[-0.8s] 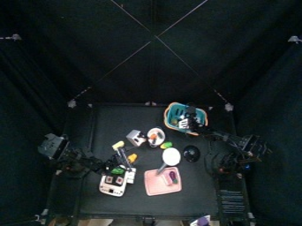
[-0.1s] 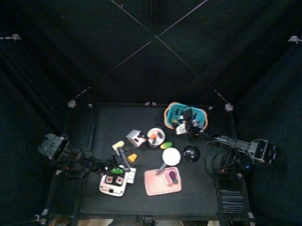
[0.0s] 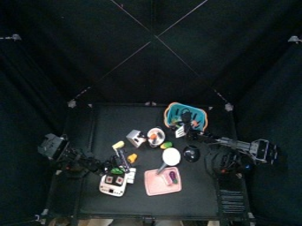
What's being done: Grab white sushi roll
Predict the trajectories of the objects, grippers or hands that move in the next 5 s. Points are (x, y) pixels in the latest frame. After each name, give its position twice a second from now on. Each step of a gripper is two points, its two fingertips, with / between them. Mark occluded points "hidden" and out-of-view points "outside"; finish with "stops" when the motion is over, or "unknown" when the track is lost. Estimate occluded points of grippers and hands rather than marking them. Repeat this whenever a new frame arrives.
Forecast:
robot's left gripper: (136, 150)/(140, 161) (136, 156)/(138, 167) (134, 163)/(134, 174) (132, 163)/(132, 175) (128, 161)/(128, 173) (127, 172)/(125, 183) (130, 169)/(132, 178) (132, 170)/(135, 179) (130, 170)/(134, 179) (131, 168)/(135, 177) (138, 167)/(139, 177)
robot's right gripper: (169, 127)/(176, 123) (164, 141)/(170, 135) (162, 151)/(167, 145) (160, 155)/(166, 149) (155, 160)/(161, 154) (155, 161)/(161, 155) (156, 164)/(162, 158) stops

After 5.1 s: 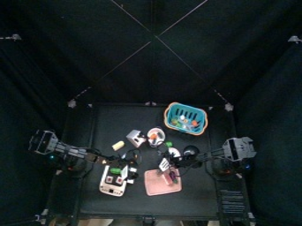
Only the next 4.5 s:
robot's left gripper: (139, 166)/(140, 176) (144, 159)/(143, 170) (146, 153)/(144, 164) (143, 146)/(144, 158) (130, 154)/(135, 164) (129, 166)/(136, 175) (128, 172)/(136, 179) (129, 175)/(137, 182) stops
robot's right gripper: (156, 164)/(162, 157) (156, 164)/(161, 157) (156, 164)/(161, 157) (156, 164)/(161, 157) (155, 159)/(161, 152) (160, 147)/(167, 142) (164, 149)/(170, 143) stops

